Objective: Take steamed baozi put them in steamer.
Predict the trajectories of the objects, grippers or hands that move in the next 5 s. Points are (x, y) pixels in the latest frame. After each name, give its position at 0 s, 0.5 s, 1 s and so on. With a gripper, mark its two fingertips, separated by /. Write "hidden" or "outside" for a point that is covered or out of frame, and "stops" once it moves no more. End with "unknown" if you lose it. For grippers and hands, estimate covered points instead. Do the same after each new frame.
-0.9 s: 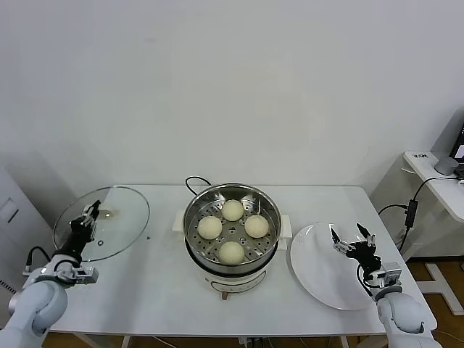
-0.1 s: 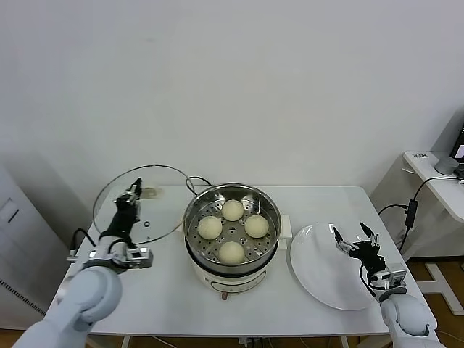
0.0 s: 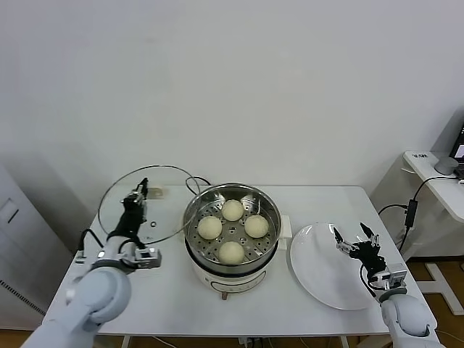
glass lid with white handle: (149, 206) (178, 207) (210, 214) (219, 217) (227, 221) (232, 223) stops
robot's left gripper: (142, 180)/(143, 181) (172, 183)/(172, 184) (203, 188)/(203, 189) (221, 193)/(221, 194) (227, 197)/(227, 198) (230, 199)/(230, 201) (226, 199)/(227, 206) (198, 210)/(213, 233) (161, 185)/(191, 198) (115, 198)/(143, 199) (105, 213)/(134, 216)

